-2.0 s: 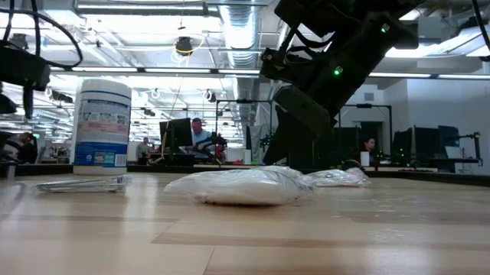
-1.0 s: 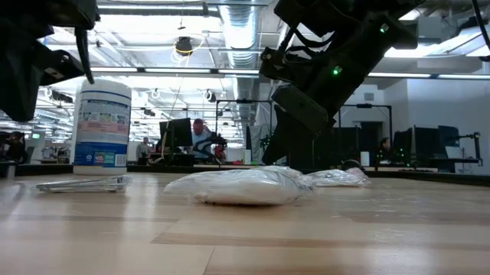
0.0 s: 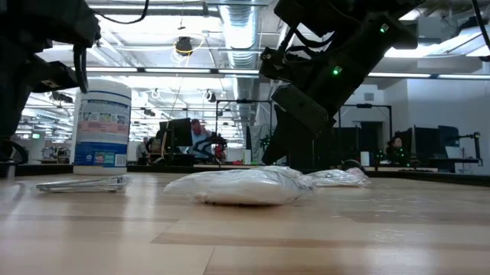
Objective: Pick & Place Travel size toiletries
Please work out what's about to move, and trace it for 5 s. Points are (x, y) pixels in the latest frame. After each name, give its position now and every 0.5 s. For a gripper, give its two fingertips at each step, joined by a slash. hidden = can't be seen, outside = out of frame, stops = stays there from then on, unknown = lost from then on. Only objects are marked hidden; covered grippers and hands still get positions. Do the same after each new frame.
small clear toiletry packet with handwritten label: (334, 179) (334, 179) (334, 179) (334, 179) (334, 179) (334, 179) (333, 179) (319, 178) (301, 176) stops
robot's left gripper: (1, 139)/(1, 139) (8, 138)/(8, 138) (91, 64)/(91, 64) (141, 63)/(141, 63) (140, 75)/(140, 75) (142, 72)/(142, 72) (142, 77)/(142, 77) (159, 70)/(159, 70) (196, 98)/(197, 85) (192, 95)/(192, 79) (189, 96)/(187, 81)
robot's right gripper: (266, 162)/(271, 159) (266, 162)/(271, 159) (285, 180)/(284, 178) (293, 112)/(293, 113) (322, 110)/(324, 111) (322, 148)/(323, 149) (334, 168)/(337, 169) (335, 188)/(338, 188) (305, 188)/(307, 189) (323, 143)/(325, 145) (326, 143)/(328, 146)

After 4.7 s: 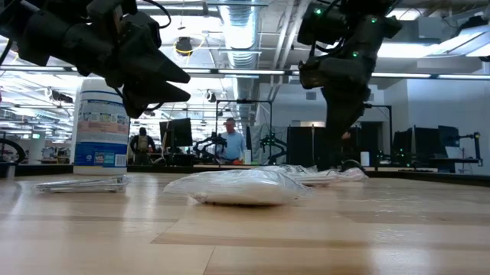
small clear toiletry packet with handwritten label: (300, 176) (299, 177) (297, 177) (293, 168) (279, 124) (266, 63) (255, 12) (246, 12) (237, 12) (231, 12) (229, 13)
robot's left gripper: (189, 95)/(188, 79) (189, 96)/(187, 80) (190, 93)/(188, 78) (190, 93)/(188, 78) (189, 94)/(188, 79) (177, 68)/(172, 47) (189, 23)/(179, 1) (198, 30)/outside (210, 20)/outside (212, 14)/outside (214, 13)/outside
robot's right gripper: (328, 141)/(330, 144) (326, 155)/(332, 157) (313, 185)/(324, 187) (309, 189)/(320, 189) (302, 173)/(303, 174) (290, 68)/(290, 68) (263, 22)/(263, 22) (250, 7)/(250, 7) (248, 15)/(248, 15) (250, 21)/(250, 21) (250, 23)/(250, 23)

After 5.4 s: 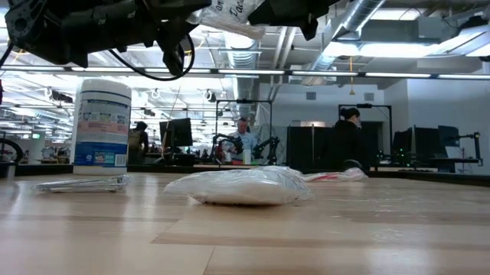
robot's left gripper: (211, 5)/outside (206, 2)/(206, 2) outside outside outside outside outside outside outside outside (132, 68)/(134, 63)
robot's right gripper: (250, 23)/(250, 23) (248, 9)/(252, 22) outside (247, 13)/(257, 23) (246, 13)/(256, 22) outside/(245, 6) outside/(245, 5) outside/(245, 6) outside/(245, 6) (258, 35)/(264, 43) (312, 100)/(315, 108)

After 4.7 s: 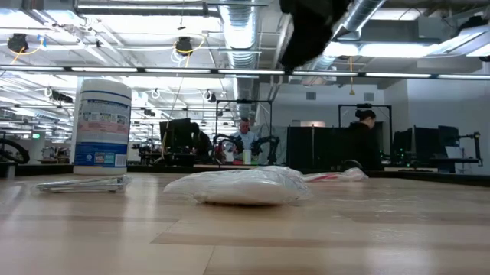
clear bag labeled Vanity Pack: (274, 178) (274, 178) (274, 178) (274, 178) (271, 143) (267, 84) (262, 26) hidden (217, 82) (199, 71) (186, 71)
robot's left gripper: (70, 3)/outside (174, 38)/(173, 27) (194, 18)/(193, 8) (189, 11)/outside (189, 10)/outside (188, 12)/(186, 0) (188, 15)/(185, 3) outside outside outside (203, 43)/(176, 15)
robot's right gripper: (281, 65)/(284, 72) (318, 94)/(323, 104) (292, 73)/(299, 84) (282, 137)/(292, 136) (273, 174)/(283, 168) (279, 178)/(280, 178) (266, 83)/(266, 83) outside (248, 56)/(248, 56) (222, 42)/(222, 42) (207, 47)/(207, 47)

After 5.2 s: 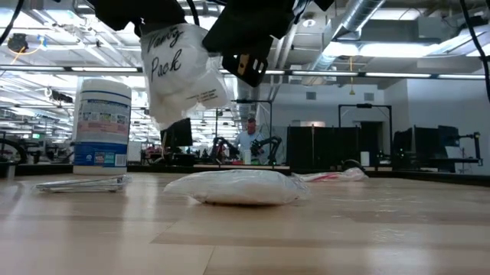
clear bag labeled Vanity Pack: (182, 73) (172, 76) (100, 51) hidden hidden hidden hidden hidden hidden hidden hidden
robot's left gripper: (197, 38)/(176, 15) (181, 49)/(179, 47) (134, 23)/(134, 23) outside outside outside outside outside outside stops
robot's right gripper: (208, 49)/(208, 49) (205, 48)/(205, 53) outside/(215, 27) (223, 11)/(213, 49) (225, 31)/(216, 62) (224, 31)/(214, 61) (224, 31)/(214, 61) (221, 29)/(211, 59) (232, 57)/(220, 88) (172, 80)/(175, 95) (98, 163)/(99, 163)

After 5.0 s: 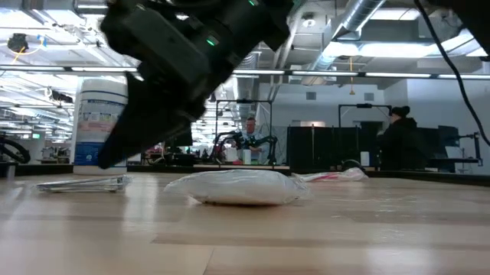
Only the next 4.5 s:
robot's left gripper: outside outside outside outside outside outside (69, 44)/(69, 44) (176, 65)/(176, 65) (187, 86)/(187, 86) (187, 80)/(187, 80)
robot's right gripper: (105, 163)/(105, 163) (56, 130)/(57, 130) (59, 131)/(59, 131) (84, 146)/(84, 146) (126, 140)/(126, 140) (150, 169)/(150, 169) (207, 79)/(207, 79) (305, 44)/(305, 44) (318, 101)/(319, 101) (333, 140)/(331, 139)

